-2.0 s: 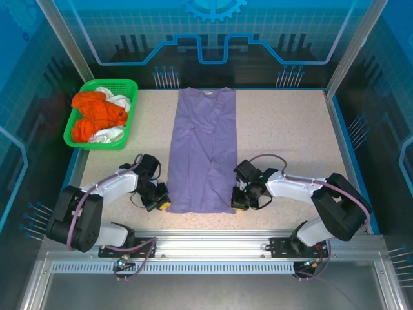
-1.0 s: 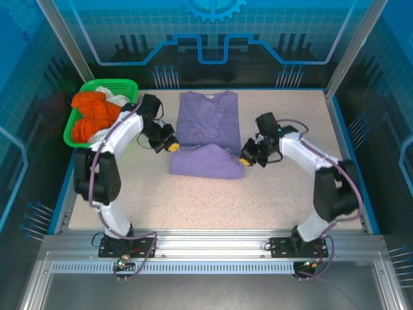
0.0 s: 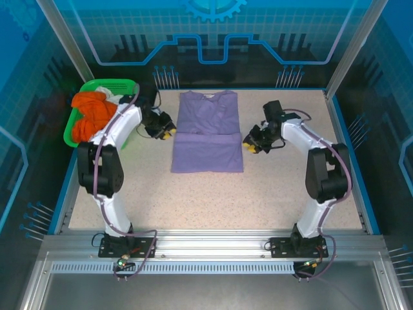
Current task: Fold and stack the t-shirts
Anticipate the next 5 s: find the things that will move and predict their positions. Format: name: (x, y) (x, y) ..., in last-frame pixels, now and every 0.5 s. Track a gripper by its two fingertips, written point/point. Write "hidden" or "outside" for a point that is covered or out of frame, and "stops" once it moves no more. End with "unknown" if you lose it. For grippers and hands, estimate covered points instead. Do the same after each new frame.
purple t-shirt: (208, 133) (208, 133) (210, 150) (211, 152) (212, 152) (212, 151) (212, 151) (212, 151) (216, 161) (214, 172) (214, 155)
robot's left gripper: (171, 136)/(174, 133) (184, 171)/(188, 169) (171, 190)/(177, 187) (176, 167)/(181, 163) (181, 161)/(186, 158) (166, 166)/(177, 158) (172, 200)/(180, 192) (179, 195)/(180, 195) (175, 199)/(175, 199) (170, 206)/(171, 206) (179, 147)/(179, 147)
robot's right gripper: (244, 146)/(247, 149) (225, 161)/(230, 164) (226, 178)/(234, 183) (239, 159)/(243, 163) (239, 149)/(245, 155) (247, 154)/(256, 163) (246, 186)/(252, 189) (247, 188)/(247, 188) (247, 205)/(247, 205) (252, 210)/(253, 210) (248, 149)/(248, 149)

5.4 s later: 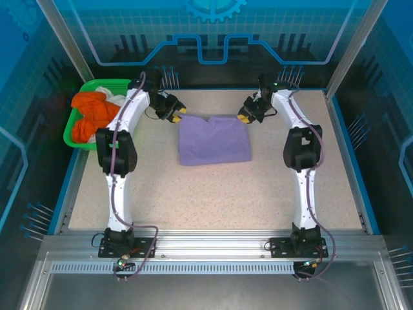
purple t-shirt: (214, 141) (214, 141) (214, 144) (221, 164) (221, 164) (227, 161) (232, 156) (238, 151) (266, 129) (290, 112) (292, 110)
robot's left gripper: (180, 119)/(184, 113) (176, 123)/(183, 115) (195, 162)/(202, 158) (180, 183)/(191, 180) (198, 131)/(202, 129) (193, 141)/(196, 138) (172, 139)/(190, 127) (157, 181)/(178, 171) (150, 178)/(171, 167) (145, 173)/(163, 157) (151, 151)/(172, 138)
robot's right gripper: (239, 119)/(240, 120) (246, 119)/(253, 128) (230, 152)/(232, 154) (235, 173)/(241, 179) (234, 136)/(237, 139) (242, 135)/(248, 142) (232, 132)/(251, 141) (229, 163)/(250, 165) (263, 133)/(280, 134) (289, 120)/(307, 122) (285, 113)/(305, 117)

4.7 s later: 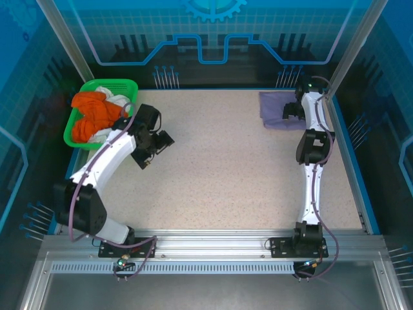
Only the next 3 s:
robot's left gripper: (150, 162)/(168, 147) (137, 148)/(161, 136) (105, 173)/(131, 164) (110, 166)/(134, 159) (126, 146)/(148, 143) (136, 150)/(157, 151) (135, 143)/(157, 143)
robot's right gripper: (287, 119)/(306, 121) (290, 93)/(314, 98) (282, 150)/(307, 152) (273, 163)/(296, 163) (270, 144)/(292, 143) (269, 150)/(291, 148) (270, 143)/(292, 141)

